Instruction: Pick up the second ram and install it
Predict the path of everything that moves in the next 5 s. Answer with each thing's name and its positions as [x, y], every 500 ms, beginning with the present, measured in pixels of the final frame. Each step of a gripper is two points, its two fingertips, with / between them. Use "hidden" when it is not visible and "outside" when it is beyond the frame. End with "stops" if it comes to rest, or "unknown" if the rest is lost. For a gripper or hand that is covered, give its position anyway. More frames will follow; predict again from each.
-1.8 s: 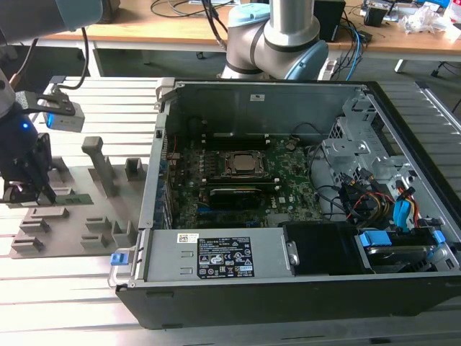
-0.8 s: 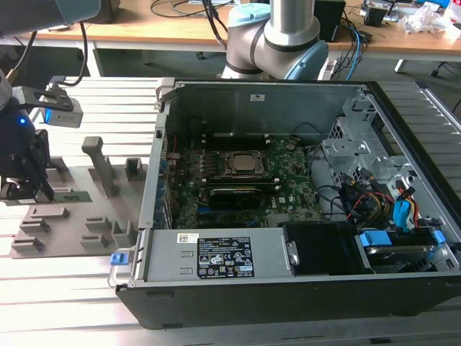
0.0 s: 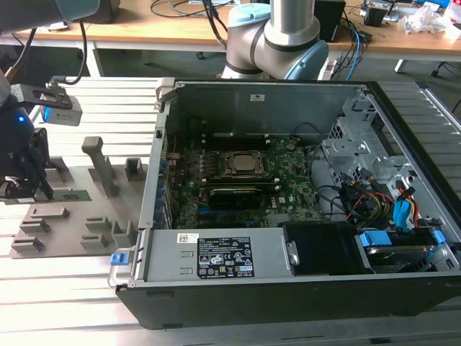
green RAM stick: [47, 197] [46, 196] [45, 195] [43, 193] [43, 193] [42, 192] [41, 191] [41, 191] [40, 189] stops
gripper: [53, 206]/[52, 208] [52, 204]/[51, 206] [51, 204]/[50, 205] [51, 203]/[50, 205] [50, 202]/[49, 204] [49, 201]/[49, 203] [49, 201]/[48, 203] [49, 200]/[48, 202] [48, 199]/[47, 201] stops

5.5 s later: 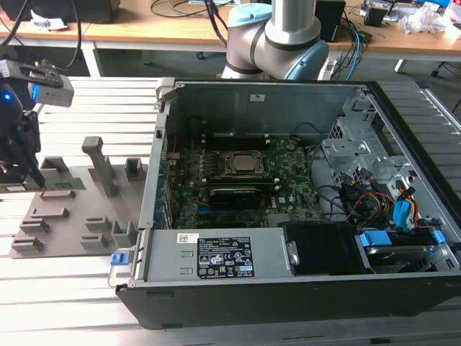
green RAM stick: [37, 185] [36, 183] [35, 181] [32, 178] [27, 172] [24, 168] [21, 163] [17, 158] [14, 154] [10, 150] [8, 145]
gripper: [45, 196]/[44, 197] [45, 195]/[44, 197] [43, 193]/[42, 195] [41, 190]/[40, 192] [36, 183]/[35, 185] [33, 180]/[32, 182] [31, 177]/[30, 179] [28, 173]/[27, 175] [25, 168]/[24, 170] [22, 165]/[21, 167] [19, 161]/[19, 163]

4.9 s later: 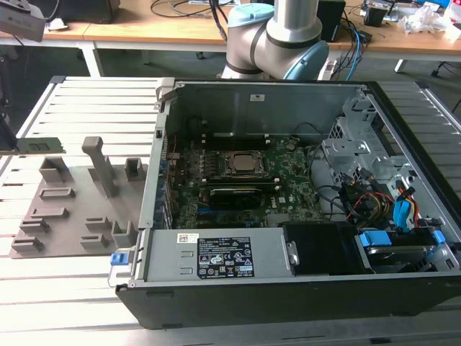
green RAM stick: [8, 146] [7, 142] [7, 138] [7, 133] [26, 133] [45, 133] [64, 133] [84, 133] [105, 133] [130, 133] [157, 133]
gripper: [20, 162]/[19, 164] [16, 156]/[15, 158] [13, 151]/[12, 153] [20, 150]/[19, 152] [45, 149]/[44, 151] [62, 149]/[61, 151] [77, 149]/[76, 151] [92, 148]/[92, 150] [115, 148]/[115, 150] [134, 147]/[134, 149] [156, 146]/[156, 148]

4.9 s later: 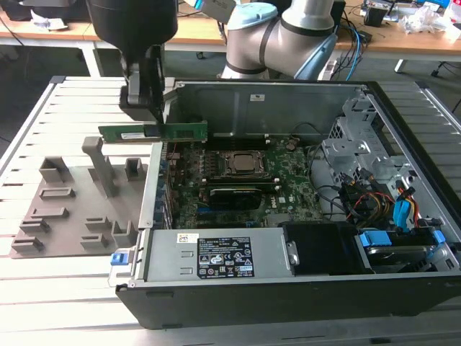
green RAM stick: [153, 133] [172, 133] [189, 131] [205, 128] [222, 124] [236, 122] [248, 121] [260, 120] [265, 122] [265, 127] [265, 131]
gripper: [150, 147]/[149, 148] [175, 146]/[174, 148] [189, 145]/[188, 147] [205, 144]/[205, 146] [215, 141]/[215, 143] [235, 129]/[235, 131] [248, 126]/[248, 127] [258, 125]/[259, 127] [263, 129]/[263, 131] [265, 132]/[265, 134] [264, 137]/[264, 139]

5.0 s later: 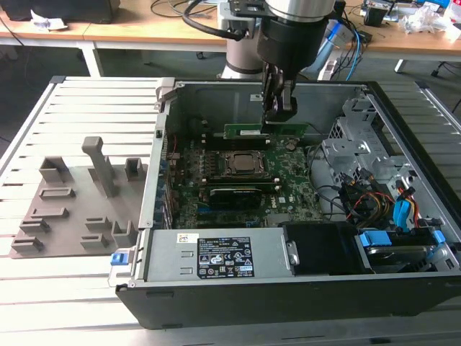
green RAM stick: [265, 131] [266, 132] [266, 132] [265, 134] [264, 138] [264, 141] [264, 143] [263, 146] [263, 148] [262, 150] [262, 153]
gripper: [264, 137]/[264, 139] [264, 138]/[264, 140] [264, 138]/[264, 140] [264, 141]/[264, 143] [263, 144]/[263, 146] [263, 147]/[263, 149] [262, 149]/[263, 150] [262, 152]/[262, 153] [262, 153]/[262, 155] [261, 156]/[262, 157] [261, 157]/[261, 159]

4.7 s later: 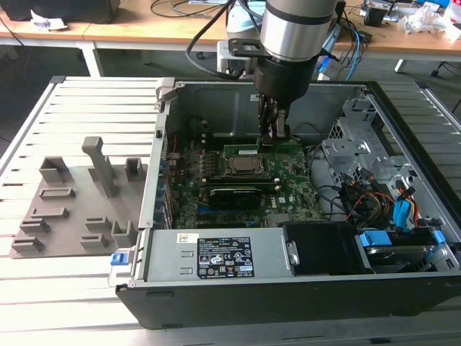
green RAM stick: [262, 151] [261, 154] [261, 156] [260, 158] [260, 160] [260, 162] [260, 165] [259, 166] [259, 167] stops
gripper: [261, 156]/[261, 158] [261, 158]/[261, 160] [260, 160]/[261, 162] [260, 163]/[260, 164] [260, 165]/[260, 166] [259, 167]/[260, 168] [259, 168]/[259, 170] [259, 170]/[259, 172] [259, 172]/[259, 173] stops

